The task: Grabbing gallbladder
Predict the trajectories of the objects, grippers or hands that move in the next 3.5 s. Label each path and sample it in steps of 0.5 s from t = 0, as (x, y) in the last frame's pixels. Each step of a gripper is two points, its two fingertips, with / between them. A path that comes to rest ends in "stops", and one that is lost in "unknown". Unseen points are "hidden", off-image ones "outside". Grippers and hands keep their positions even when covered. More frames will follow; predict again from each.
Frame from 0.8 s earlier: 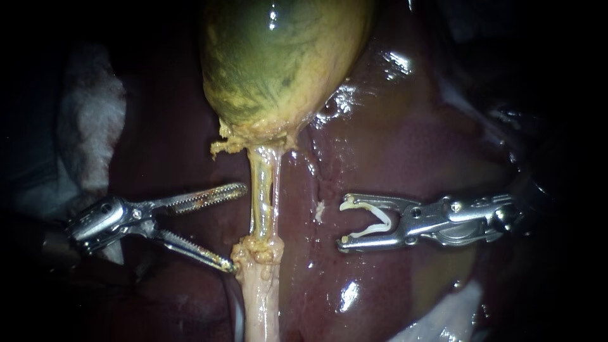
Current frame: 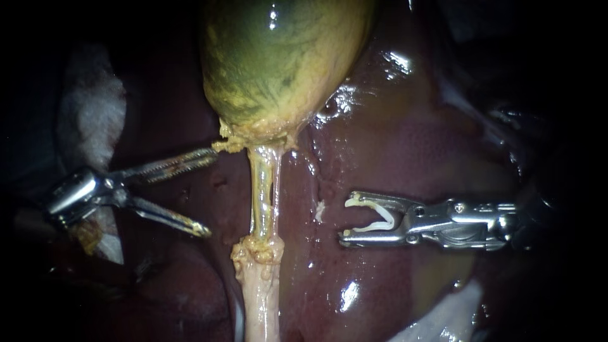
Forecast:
left gripper: (219, 154)/(209, 234) (223, 142)/(220, 206) (227, 130)/(232, 178) (231, 118)/(243, 150) (235, 127)/(243, 146) (232, 136)/(237, 143) (204, 134)/(209, 142) (202, 125)/(206, 133)

